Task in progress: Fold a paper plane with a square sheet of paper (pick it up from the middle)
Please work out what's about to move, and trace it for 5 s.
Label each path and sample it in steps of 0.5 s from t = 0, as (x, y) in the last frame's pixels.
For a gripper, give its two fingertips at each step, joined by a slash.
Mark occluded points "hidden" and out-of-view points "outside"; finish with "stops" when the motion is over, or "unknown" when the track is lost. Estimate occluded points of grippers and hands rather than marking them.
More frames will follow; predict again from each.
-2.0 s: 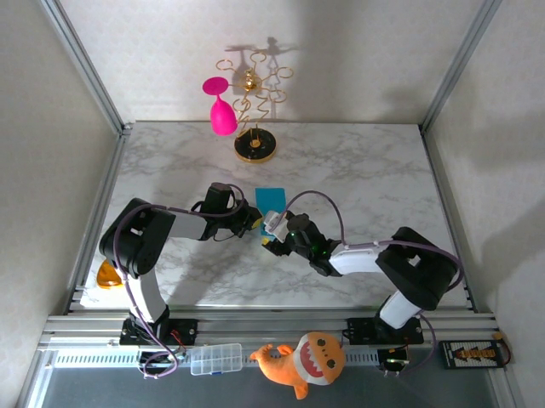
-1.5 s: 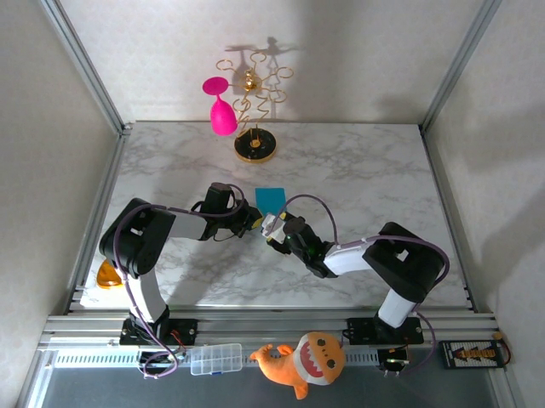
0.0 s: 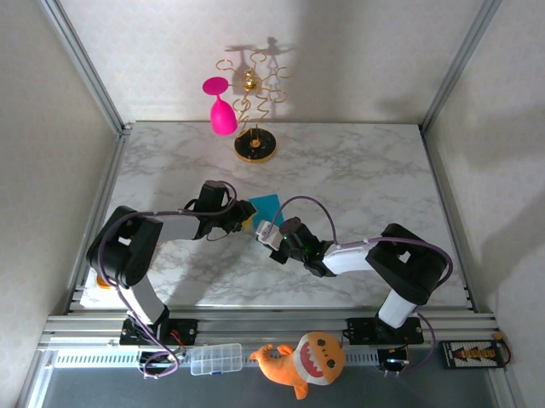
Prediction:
robot's left gripper: (251, 218)/(255, 212) (261, 212)/(264, 210) stops

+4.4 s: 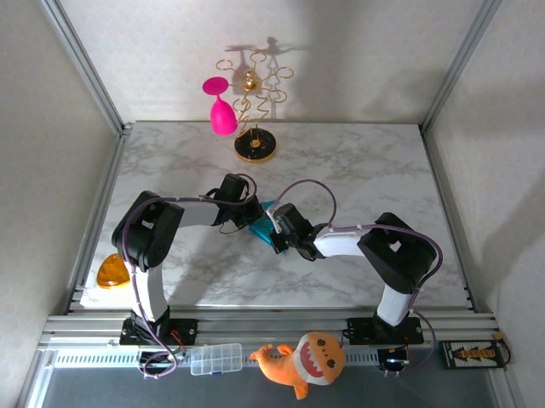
robot's left gripper: (263, 216)/(263, 216) (263, 215)/(263, 215) (262, 213)/(264, 211) (258, 224)/(260, 222) (267, 228)/(268, 227) (267, 229)/(267, 229) stops
robot's right gripper: (274, 234)/(274, 234) (273, 233)/(273, 233) (273, 234)/(273, 233) (273, 234)/(273, 234) (272, 235)/(273, 234) (272, 235)/(273, 234) (272, 234)/(273, 234) (272, 234)/(273, 234) (271, 231)/(279, 227) (268, 229)/(270, 228) (267, 244)/(268, 243)

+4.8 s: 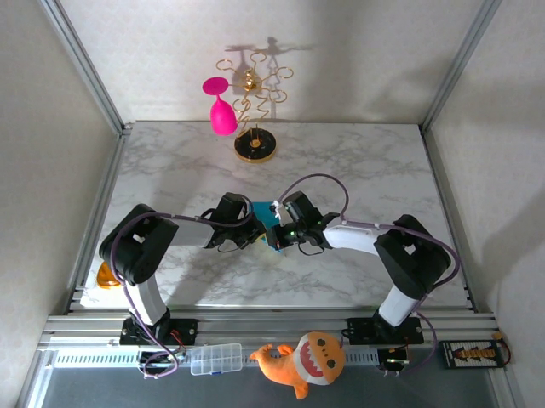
robot's left gripper: (265, 233)/(265, 232) (265, 232)/(266, 232) (266, 232)/(267, 231) (266, 232)/(267, 231) (266, 231)/(268, 230) (267, 229)/(269, 228) (265, 235)/(266, 235) (263, 229)/(264, 228) (250, 216)/(251, 216) (255, 213)/(257, 212) (267, 229)/(268, 229)
robot's right gripper: (267, 240)/(268, 240) (268, 246)/(269, 245) (269, 248)/(270, 248) (271, 246)/(272, 246) (272, 248)/(273, 248) stops

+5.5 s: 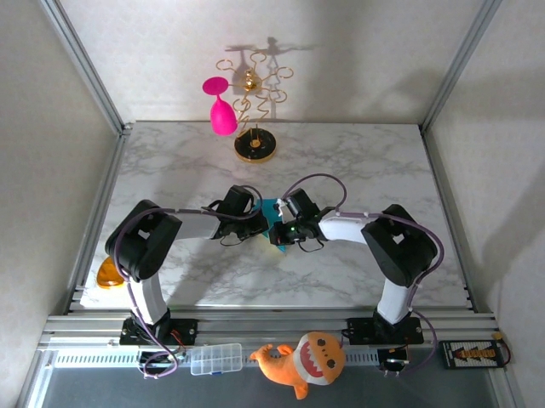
robot's right gripper: (270, 240)/(271, 240) (278, 250)/(279, 250) (285, 237)/(286, 237) (285, 237)/(286, 237) (285, 239)/(289, 240) (285, 238)/(289, 239) (286, 238)/(289, 239) (285, 238)/(288, 239) (283, 231)/(293, 230) (283, 234)/(293, 227) (282, 238)/(288, 232)

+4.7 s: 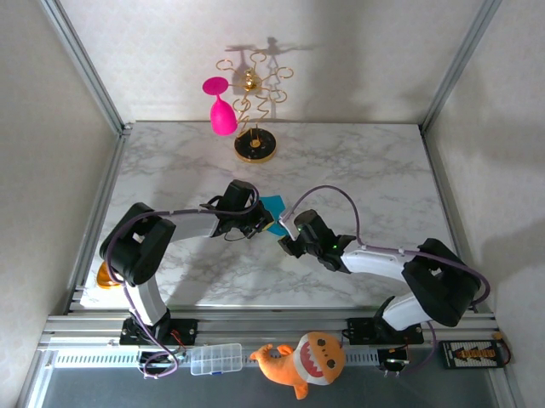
teal sheet of paper: (274, 218) (272, 218) (269, 218) (268, 218) (264, 221) (258, 223) stops
robot's left gripper: (272, 222)/(272, 222) (271, 222)/(272, 222) (269, 221)/(269, 221) (268, 220)/(268, 220) (261, 217)/(264, 214) (236, 217)/(239, 213) (250, 227)/(253, 224) (255, 232)/(259, 228) stops
robot's right gripper: (282, 238)/(291, 230) (282, 234)/(287, 229) (280, 235)/(285, 230) (280, 235)/(283, 232) (279, 236)/(279, 235) (271, 237)/(272, 237) (269, 238)/(269, 238) (268, 237)/(268, 237) (268, 237)/(268, 237) (269, 239)/(272, 237) (267, 239)/(273, 235)

